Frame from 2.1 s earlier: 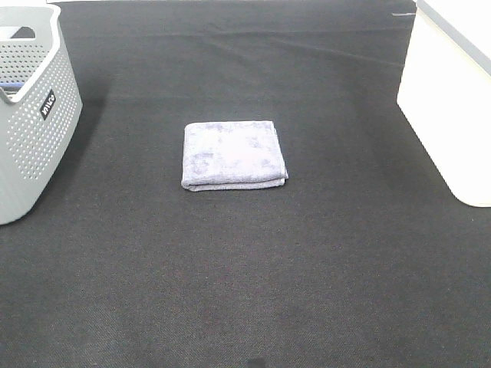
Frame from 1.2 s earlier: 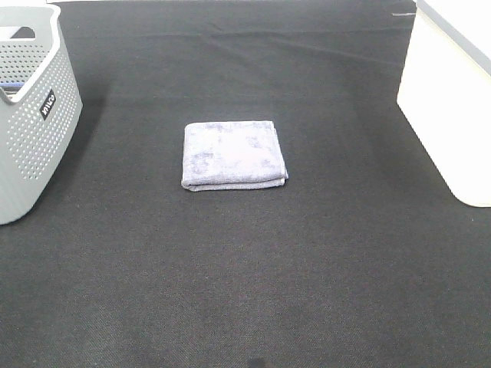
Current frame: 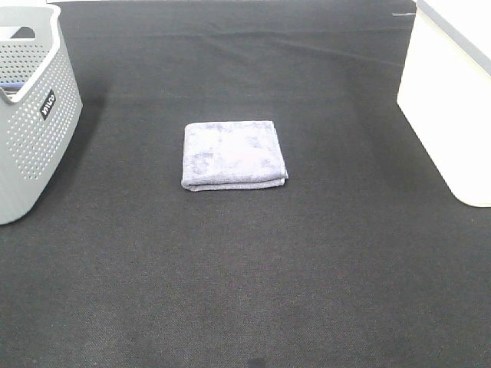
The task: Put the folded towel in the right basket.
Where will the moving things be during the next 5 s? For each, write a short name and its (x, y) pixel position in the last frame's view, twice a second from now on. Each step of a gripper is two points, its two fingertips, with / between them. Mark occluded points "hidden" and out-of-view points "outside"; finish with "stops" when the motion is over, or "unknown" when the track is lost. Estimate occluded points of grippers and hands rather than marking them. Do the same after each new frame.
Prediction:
black robot gripper: outside outside outside outside outside outside outside outside (298, 56)/(340, 62) (275, 103)/(313, 113) (269, 131)/(302, 142)

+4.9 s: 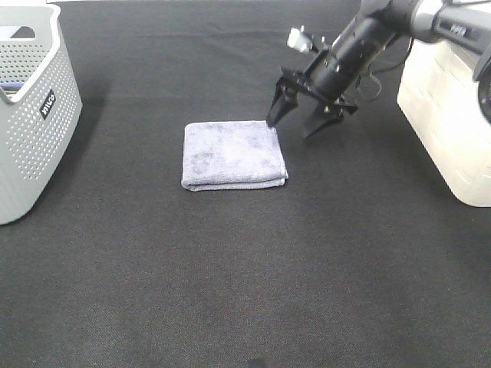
folded lavender towel: (233, 155) (233, 155) (233, 155) (239, 146) (270, 96) (296, 38) hidden (487, 41) hidden hidden hidden
black robot gripper: (270, 126)/(305, 136) (265, 146)/(296, 156) (262, 154)/(281, 153) (267, 140)/(271, 139) (269, 84)/(272, 82) outside outside outside outside outside outside

